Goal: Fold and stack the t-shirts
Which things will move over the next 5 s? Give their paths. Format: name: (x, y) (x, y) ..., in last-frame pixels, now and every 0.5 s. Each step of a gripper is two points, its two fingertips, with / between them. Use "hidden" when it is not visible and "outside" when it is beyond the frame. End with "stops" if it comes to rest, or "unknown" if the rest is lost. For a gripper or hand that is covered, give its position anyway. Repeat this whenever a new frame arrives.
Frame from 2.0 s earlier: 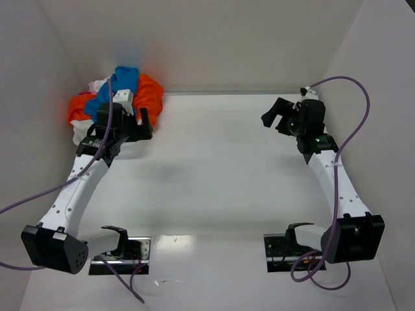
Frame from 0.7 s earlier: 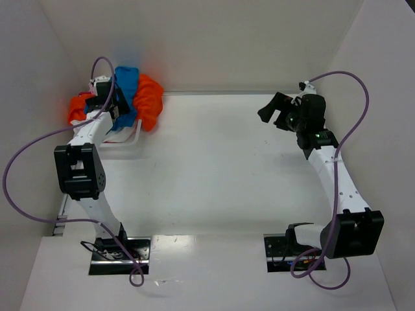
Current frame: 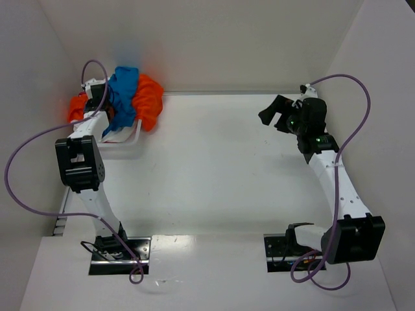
blue t-shirt: (117, 100) (113, 102) (195, 120) (191, 135) (185, 126) (178, 136) (185, 139) (192, 140) (195, 140) (206, 136) (238, 135)
robot's left gripper: (105, 114)/(106, 114) (106, 85)/(106, 85) (169, 75)/(169, 75) (178, 108)/(178, 108) (186, 90)/(186, 90) (182, 102)/(182, 102) (185, 109)/(185, 109) (186, 106)/(186, 106) (189, 108)/(189, 108) (189, 111)/(189, 111) (186, 126)/(198, 133)
robot's right gripper: (260, 113)/(278, 119) (260, 107)/(278, 112) (260, 104)/(275, 106) (244, 127)/(255, 128) (204, 139)/(218, 139) (211, 113)/(226, 115) (200, 118)/(213, 121) (210, 123)/(221, 126) (206, 132)/(215, 137) (212, 117)/(212, 117) (248, 89)/(248, 89)

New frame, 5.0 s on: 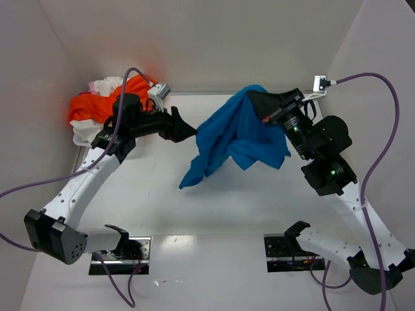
blue t-shirt: (237, 134) (248, 142) (247, 143) (247, 141) (247, 143) (225, 114) (211, 130) (214, 138) (201, 177) (205, 176) (206, 179)
robot's left gripper: (185, 125)/(197, 131) (212, 154)/(224, 161) (223, 160)/(236, 170) (216, 152)/(229, 161) (207, 139)/(207, 139) (118, 65)/(118, 65) (109, 79)/(109, 79) (96, 89)/(96, 89) (148, 113)/(148, 113) (157, 119)/(157, 119) (158, 129)/(158, 129)
robot's right gripper: (248, 90)/(248, 90) (248, 87)/(248, 87) (248, 89)/(248, 89) (251, 91)/(251, 91) (263, 92)/(263, 92) (293, 90)/(293, 90) (316, 98)/(316, 98) (314, 116)/(314, 116) (263, 146)/(263, 146) (265, 157)/(266, 158) (254, 159)/(270, 170)

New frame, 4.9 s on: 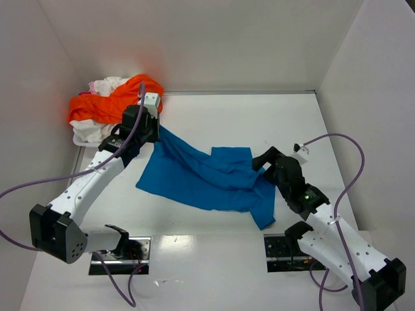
blue t-shirt: (206, 179) (206, 179) (206, 179) (210, 173) (211, 170) (204, 180) (204, 181) (204, 181) (204, 181) (204, 181) (203, 176)
robot's left gripper: (158, 129)/(158, 129) (157, 133)/(157, 133) (158, 133)/(158, 133) (159, 133)/(159, 133) (152, 131)/(152, 131) (153, 134)/(153, 134) (154, 137)/(154, 137) stops
robot's right gripper: (254, 159)/(270, 171) (258, 157)/(275, 169) (252, 160)/(261, 164) (255, 150)/(255, 150) (258, 142)/(259, 142) (244, 156)/(260, 165) (239, 149)/(256, 155) (233, 149)/(249, 153) (231, 149)/(237, 150) (228, 149)/(240, 151) (233, 151)/(233, 151)

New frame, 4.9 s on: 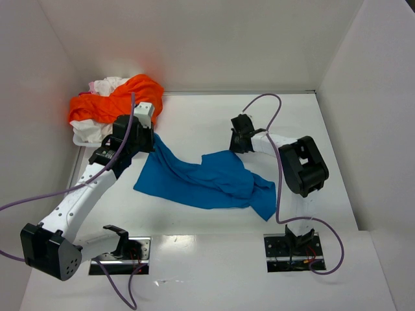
blue t-shirt: (204, 181) (202, 153) (205, 144) (211, 146) (213, 165) (217, 174) (220, 183) stops
robot's left gripper: (155, 138)/(155, 138) (147, 126)/(147, 126) (109, 90)/(109, 90) (115, 122)/(115, 122) (145, 141)/(145, 141) (169, 163)/(169, 163) (171, 175)/(186, 180) (178, 190)/(192, 191) (181, 197)/(194, 198) (187, 201)/(196, 201) (190, 201)/(190, 201)
robot's right gripper: (233, 151)/(233, 151) (236, 123)/(236, 123) (302, 50)/(302, 50) (314, 76)/(314, 76) (294, 98)/(294, 98) (287, 114)/(287, 114) (285, 115)/(285, 115) (282, 121)/(282, 121) (281, 124)/(281, 124) stops

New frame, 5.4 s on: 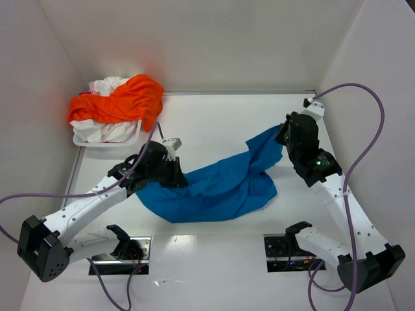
blue t-shirt: (219, 184) (220, 184) (221, 185) (221, 185) (220, 184) (216, 174) (211, 151) (195, 146) (204, 151) (217, 157) (223, 156)
robot's left gripper: (188, 184)/(188, 184) (179, 198)/(192, 198) (181, 208)/(193, 209) (189, 203)/(199, 203) (196, 199)/(196, 199) (153, 124)/(153, 124) (106, 119)/(106, 119) (89, 117)/(89, 117) (108, 118)/(108, 118) (157, 155)/(157, 155) (145, 142)/(145, 142)
robot's right gripper: (281, 126)/(281, 126) (280, 126)/(280, 126) (280, 126)/(280, 126) (279, 126)/(279, 126) (279, 125)/(279, 125) (284, 106)/(284, 106) (308, 82)/(308, 82) (317, 91)/(317, 91) (315, 90)/(315, 90) (303, 103)/(303, 103) (297, 93)/(297, 93)

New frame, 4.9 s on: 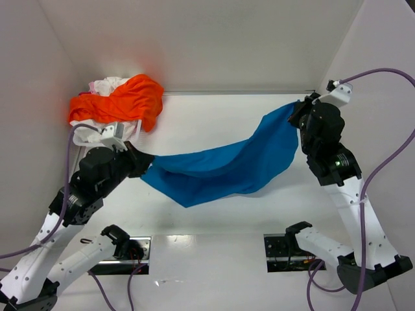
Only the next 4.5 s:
blue t-shirt: (228, 163) (195, 123) (217, 117) (216, 104) (216, 101) (216, 99) (221, 108) (232, 153) (217, 177) (212, 162)
robot's left gripper: (153, 155)/(153, 155) (88, 76)/(88, 76) (123, 49)/(123, 49) (135, 26)/(135, 26) (140, 25)/(140, 25) (123, 50)/(123, 50) (82, 62)/(82, 62) (78, 98)/(78, 98) (121, 113)/(121, 113) (126, 115)/(126, 115)
robot's right gripper: (298, 102)/(298, 102) (316, 48)/(316, 48) (316, 48)/(316, 48) (301, 27)/(301, 27) (288, 35)/(288, 35) (293, 41)/(293, 41) (353, 40)/(353, 40) (403, 60)/(403, 60) (296, 92)/(296, 92) (280, 101)/(280, 101)

